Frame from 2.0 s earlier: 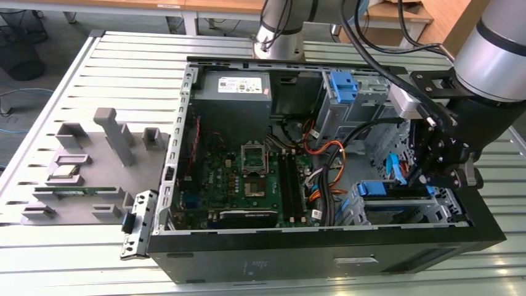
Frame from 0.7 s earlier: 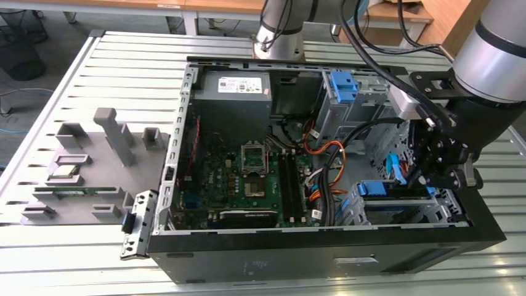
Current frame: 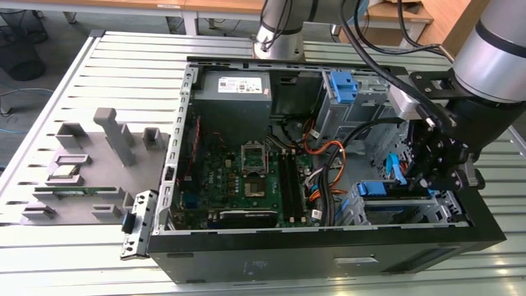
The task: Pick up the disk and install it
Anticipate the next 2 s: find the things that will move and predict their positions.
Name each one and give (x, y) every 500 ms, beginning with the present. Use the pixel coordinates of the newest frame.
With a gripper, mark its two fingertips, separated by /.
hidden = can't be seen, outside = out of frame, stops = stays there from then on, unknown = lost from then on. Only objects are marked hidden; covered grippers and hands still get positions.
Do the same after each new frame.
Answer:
gripper: (414, 176)/(420, 188) (419, 171)/(425, 183) (423, 167)/(429, 179) (423, 166)/(429, 179) (414, 167)/(420, 179)

